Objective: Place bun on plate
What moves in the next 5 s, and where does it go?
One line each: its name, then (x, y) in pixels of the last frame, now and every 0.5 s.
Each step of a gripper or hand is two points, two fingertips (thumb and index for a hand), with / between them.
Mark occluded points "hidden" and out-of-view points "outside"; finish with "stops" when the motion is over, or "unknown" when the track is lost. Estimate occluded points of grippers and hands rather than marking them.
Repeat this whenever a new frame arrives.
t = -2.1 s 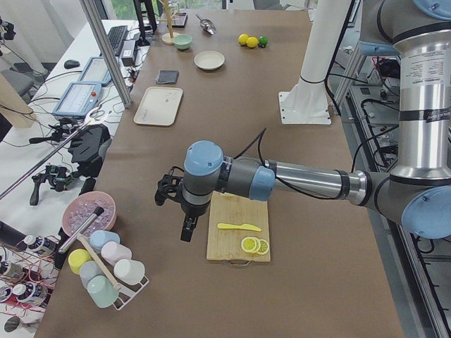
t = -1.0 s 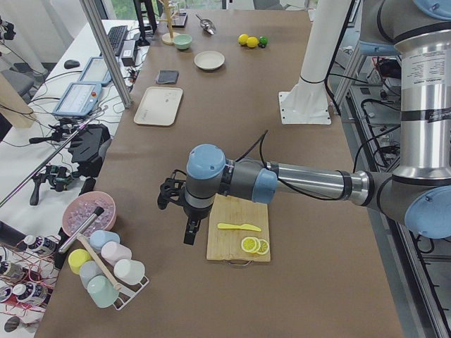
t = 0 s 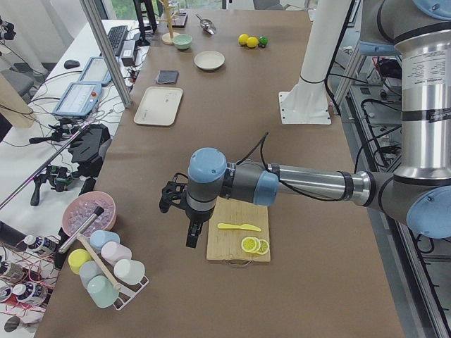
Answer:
robot's left gripper: (192, 244)/(199, 219) (195, 246)/(202, 220) (195, 245)/(202, 219) (194, 243)/(201, 218) (195, 244)/(202, 219) (192, 241)/(200, 217) (186, 252)/(196, 228) (186, 253)/(194, 228) (184, 252)/(193, 227) stops
robot's right gripper: (231, 3)/outside (232, 3)/outside (230, 1)/outside (228, 1)/outside (224, 5)/outside (215, 19)/(213, 15) (211, 40)/(210, 34) (211, 55)/(210, 49) (212, 57)/(211, 52) (210, 54)/(210, 53) (208, 51)/(208, 51)

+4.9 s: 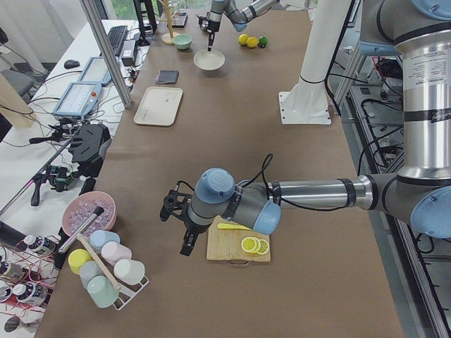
cream round plate: (209, 60) (209, 68) (212, 80) (216, 93) (219, 105) stops
hand on the left: outside outside outside outside (50, 71)/(46, 77) (62, 61)/(57, 67) (69, 58)/(62, 65) stops
robot's left gripper: (185, 250)/(193, 225) (186, 249)/(194, 224) (186, 250)/(194, 225) (187, 251)/(193, 225) (186, 242)/(191, 216) (201, 219)/(204, 196) (214, 202)/(216, 181) (220, 192)/(222, 174) (225, 193)/(228, 176) (225, 198)/(228, 181) (225, 195)/(226, 186)
robot's right gripper: (209, 52)/(209, 51) (208, 61)/(208, 61) (215, 83)/(215, 82) (218, 94)/(218, 94) (215, 92)/(216, 89) (205, 75)/(206, 69) (199, 60)/(200, 55) (199, 52)/(198, 46) (198, 47)/(198, 41) (202, 44)/(202, 40) (202, 42)/(202, 38)

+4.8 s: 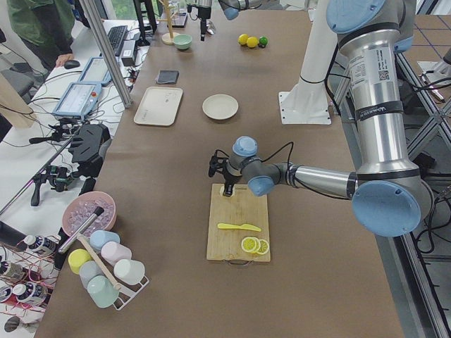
pale bun: (228, 191) (226, 188) (225, 185) (222, 152) (218, 111) (222, 102) (215, 103) stops
robot's left gripper: (225, 196)/(227, 185) (225, 193)/(226, 187) (217, 176)/(217, 174) (201, 134)/(201, 131) (214, 108)/(214, 106) (220, 103)/(220, 100) (223, 106)/(222, 101) (221, 103)/(221, 96) (204, 109)/(205, 97) (179, 137)/(183, 124) (167, 194)/(173, 176)
robot's right gripper: (202, 42)/(202, 38) (202, 41)/(202, 37) (201, 34)/(201, 30) (205, 26)/(206, 22) (213, 18)/(213, 13) (217, 12)/(217, 7) (217, 11)/(217, 6) (217, 10)/(217, 5) (217, 10)/(218, 5) (220, 10)/(221, 4) (222, 10)/(223, 3)

